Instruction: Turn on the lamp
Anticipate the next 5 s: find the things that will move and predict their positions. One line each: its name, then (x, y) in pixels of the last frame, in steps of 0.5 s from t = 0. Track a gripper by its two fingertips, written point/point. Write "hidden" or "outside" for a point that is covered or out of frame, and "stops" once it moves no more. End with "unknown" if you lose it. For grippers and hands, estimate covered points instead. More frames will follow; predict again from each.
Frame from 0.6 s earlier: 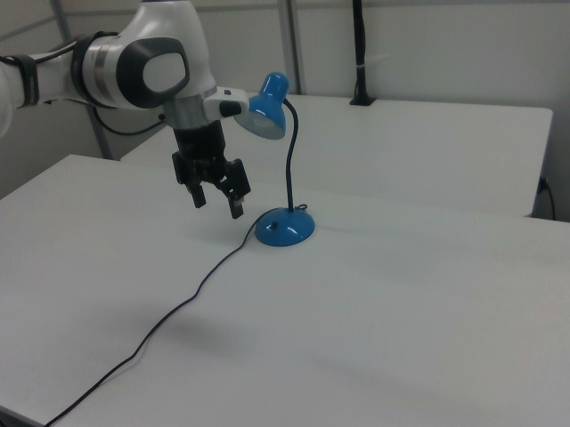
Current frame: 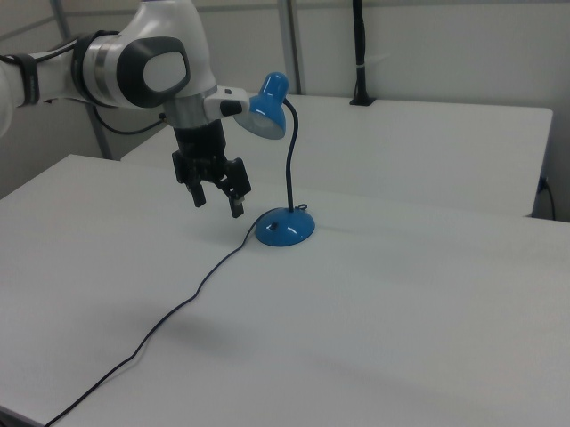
gripper: (238, 216)/(203, 206) (239, 220)/(204, 210) (228, 222)/(214, 218) (230, 217)/(230, 216) (247, 220)/(247, 220) (268, 218)/(268, 218) (276, 217)/(276, 217) (276, 221)/(276, 221) (277, 221)/(277, 221) (274, 209)/(274, 209) (232, 209)/(227, 207)

